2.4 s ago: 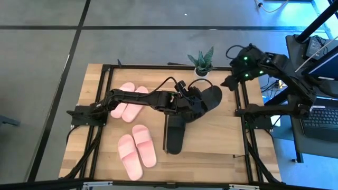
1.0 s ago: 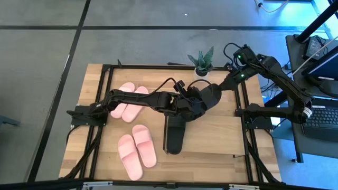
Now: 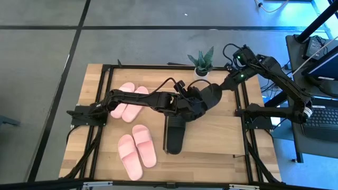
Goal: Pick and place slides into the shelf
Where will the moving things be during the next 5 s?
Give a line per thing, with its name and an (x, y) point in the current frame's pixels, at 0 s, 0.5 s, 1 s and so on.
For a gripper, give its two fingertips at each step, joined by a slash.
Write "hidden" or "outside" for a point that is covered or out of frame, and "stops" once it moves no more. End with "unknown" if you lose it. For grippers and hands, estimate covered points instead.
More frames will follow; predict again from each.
black slide sandal: (203, 103) (204, 103) (205, 108) (208, 121) (203, 129) (198, 132) (196, 132) stops
robot's left gripper: (199, 93)/(199, 93) (199, 92)/(201, 94) (192, 97)/(195, 104) (182, 92)/(182, 100) (181, 91)/(180, 98) (172, 89)/(171, 96) (170, 92)/(169, 99) (169, 92)/(169, 99) (170, 93)/(169, 99) (170, 93)/(169, 99) (170, 95)/(169, 102)
robot's right gripper: (216, 90)/(217, 89) (216, 90)/(216, 89) (216, 92)/(216, 92) (213, 101)/(213, 100) (205, 109)/(205, 109) (198, 111)/(198, 110) (195, 113)/(195, 113) stops

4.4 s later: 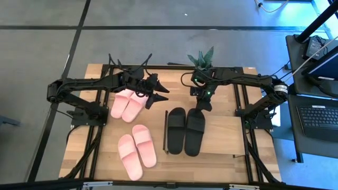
robot's left gripper: (170, 93)/(169, 99) (170, 95)/(169, 102) (170, 95)/(169, 102) (170, 95)/(169, 102) (169, 96)/(168, 102) (168, 97)/(168, 103) (153, 92)/(154, 98) (140, 95)/(140, 101) (136, 97)/(136, 103) (139, 98)/(139, 104) (139, 96)/(140, 101)
robot's right gripper: (195, 113)/(195, 112) (195, 112)/(194, 110) (195, 113)/(195, 110) (195, 114)/(195, 109) (196, 104)/(196, 100) (212, 79)/(213, 72) (210, 86)/(211, 80) (208, 87)/(209, 80) (208, 84)/(210, 77) stops

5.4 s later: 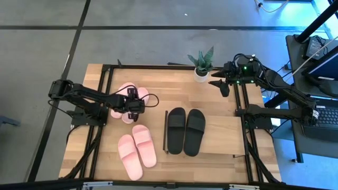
pink slide sandal: (123, 100) (123, 100) (123, 100) (123, 100) (123, 100) (123, 101) (123, 98) (131, 107) (135, 138) (148, 173) (169, 186)
robot's left gripper: (138, 98)/(138, 104) (132, 97)/(132, 104) (126, 93)/(125, 99) (126, 92)/(126, 98) (126, 92)/(126, 98) (126, 94)/(126, 94) (124, 88)/(124, 88) (135, 90)/(135, 90) (142, 123)/(142, 123) (157, 171)/(157, 171) (174, 184)/(174, 184)

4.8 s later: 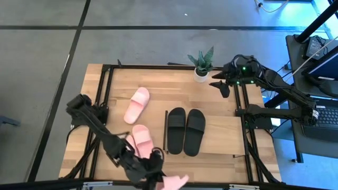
pink slide sandal: (166, 185) (172, 186) (174, 185) (174, 183) (175, 182) (176, 179) (176, 177) stops
robot's left gripper: (169, 181)/(169, 181) (176, 183)/(176, 183) (177, 179)/(177, 179) (175, 176)/(175, 176) (178, 176)/(178, 176) (178, 170)/(178, 170) (177, 167)/(177, 167) (178, 164)/(178, 164) stops
robot's right gripper: (209, 84)/(212, 77) (213, 91)/(214, 85) (216, 95)/(217, 89) (217, 95)/(217, 89) (216, 95)/(217, 89) (217, 95)/(218, 90) (242, 94)/(239, 88) (250, 93)/(243, 87) (227, 107)/(216, 101) (221, 174)/(211, 165) outside

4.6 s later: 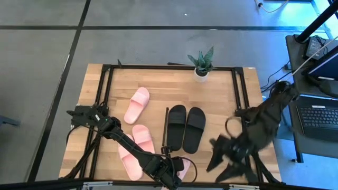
robot's right gripper: (216, 183)/(207, 173) outside outside outside outside (182, 189)/(178, 179) (181, 189)/(178, 179) outside/(178, 181) (182, 189)/(179, 182) outside/(178, 184) outside/(178, 182)

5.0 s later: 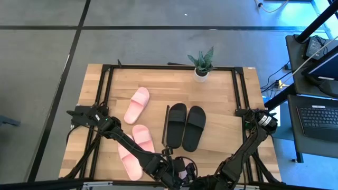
robot's left gripper: (179, 168)/(179, 168) (179, 168)/(179, 168) (179, 167)/(179, 168) (182, 168)/(182, 169) (184, 168)/(184, 168) (184, 168)/(184, 169) (183, 168)/(183, 169) (183, 167)/(185, 174) (180, 177)/(180, 187) (177, 171)/(177, 183) (178, 166)/(178, 177)
robot's right gripper: outside/(178, 182) outside/(177, 180) outside/(178, 182) outside/(178, 181) (179, 187)/(177, 178) (180, 189)/(178, 179) (180, 185)/(180, 182) (181, 185)/(180, 182) (184, 189)/(183, 187) (183, 179)/(183, 177) (180, 183)/(179, 181)

